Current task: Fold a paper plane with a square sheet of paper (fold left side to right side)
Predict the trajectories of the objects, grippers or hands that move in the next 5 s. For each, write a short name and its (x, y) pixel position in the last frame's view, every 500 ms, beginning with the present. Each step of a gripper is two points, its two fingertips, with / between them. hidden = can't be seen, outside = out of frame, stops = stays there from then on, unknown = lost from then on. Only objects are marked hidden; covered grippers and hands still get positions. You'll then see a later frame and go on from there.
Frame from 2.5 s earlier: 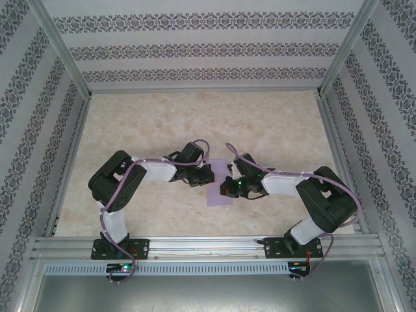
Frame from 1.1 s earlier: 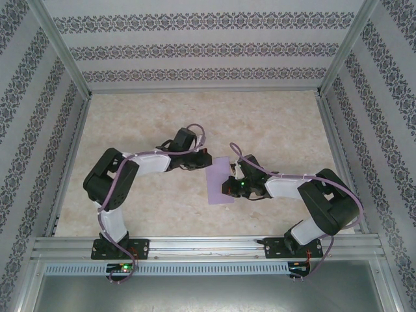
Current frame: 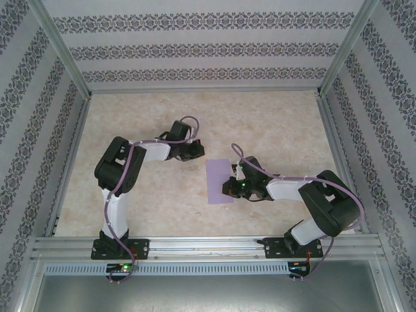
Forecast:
robot's left gripper: (204, 153)/(204, 153) (203, 153)/(203, 153) (213, 175)/(213, 175) (213, 176)/(213, 176) (213, 176)/(213, 176) (213, 176)/(213, 176) (214, 176)/(214, 176) (214, 177)/(214, 177) (213, 172)/(216, 172) (213, 187)/(220, 192) (221, 195)/(231, 208)
robot's right gripper: (223, 192)/(223, 192) (223, 192)/(223, 192) (222, 192)/(222, 192) (222, 189)/(226, 190) (232, 194)/(238, 197) (229, 198)/(235, 201) (227, 192)/(232, 196) (224, 181)/(228, 184) stops

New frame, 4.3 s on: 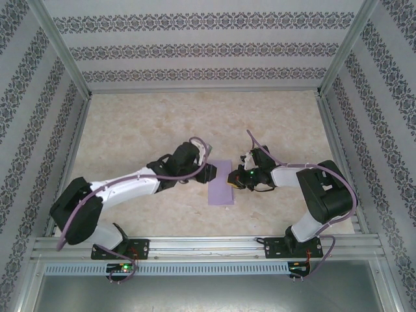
robot's left gripper: (210, 169)/(215, 171) (220, 197)/(229, 208) (224, 190)/(235, 204) (226, 194)/(227, 196) (225, 193)/(225, 193) (228, 190)/(228, 190) (228, 191)/(228, 191) (227, 189)/(227, 189) (221, 188)/(221, 188) (216, 187)/(216, 187) (215, 184)/(215, 184)
robot's right gripper: (226, 182)/(227, 182) (227, 182)/(227, 183) (227, 182)/(227, 182) (226, 182)/(228, 183) (236, 170)/(240, 173) (236, 193)/(236, 193) (233, 198)/(233, 198) stops

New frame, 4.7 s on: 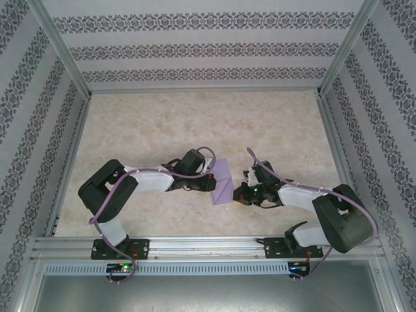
robot's right gripper: (233, 199)/(233, 199) (233, 199)/(233, 199) (233, 199)/(233, 199) (233, 199)/(233, 199) (233, 199)/(233, 199) (233, 197)/(234, 197) (226, 186)/(226, 186) (219, 184)/(219, 184) (219, 184)/(219, 184) stops

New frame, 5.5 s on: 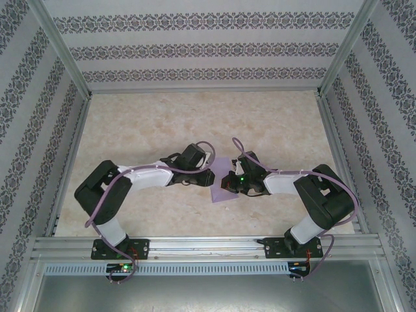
robot's left gripper: (209, 179)/(212, 180) (212, 186)/(213, 186) (219, 195)/(220, 195) (217, 197)/(218, 197) stops
robot's right gripper: (221, 186)/(221, 186) (221, 187)/(221, 187) (221, 187)/(221, 187) (221, 187)/(221, 187) (221, 187)/(221, 187) (220, 185)/(220, 185) (221, 189)/(221, 189) (226, 183)/(226, 183) (235, 174)/(235, 174) (228, 180)/(228, 180) (225, 181)/(225, 181)

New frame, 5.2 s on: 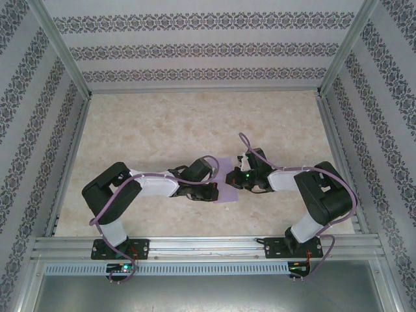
robot's left gripper: (217, 198)/(217, 198) (225, 190)/(225, 190) (225, 191)/(225, 191) (221, 196)/(221, 196) (213, 203)/(213, 203) (204, 185)/(210, 185) (213, 183)/(218, 182) (216, 180)/(216, 180) (213, 178)/(213, 178) (212, 178)/(212, 178) (209, 180)/(211, 179)
robot's right gripper: (226, 182)/(226, 182) (226, 182)/(226, 182) (225, 182)/(225, 182) (226, 182)/(226, 182) (226, 182)/(226, 182) (224, 171)/(230, 174) (241, 175)/(251, 181) (238, 176)/(246, 181) (226, 176)/(234, 181) (218, 173)/(226, 178) (215, 174)/(221, 177)

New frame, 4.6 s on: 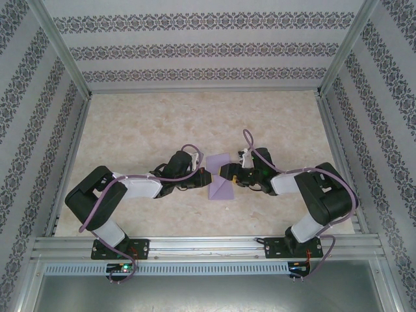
purple folded paper: (220, 177) (216, 178) (213, 179) (217, 170) (230, 145) (233, 139) (233, 140) (229, 144) (210, 144) (188, 157) (186, 164)
robot's left gripper: (212, 178)/(212, 178) (208, 180)/(211, 179) (206, 181)/(210, 180) (193, 166)/(202, 165) (193, 152)/(202, 149) (214, 149)/(219, 144) (224, 145)/(226, 143) (223, 148)/(223, 148) (206, 146)/(206, 146) (189, 157)/(189, 157) (187, 168)/(187, 168)
robot's right gripper: (218, 173)/(225, 177) (215, 174)/(220, 177) (215, 177)/(218, 178) (219, 168)/(219, 168) (237, 141)/(237, 141) (239, 137)/(239, 137) (238, 142)/(238, 142) (241, 144)/(243, 146) (251, 160)/(264, 166) (262, 170)/(282, 178) (266, 170)/(286, 179)

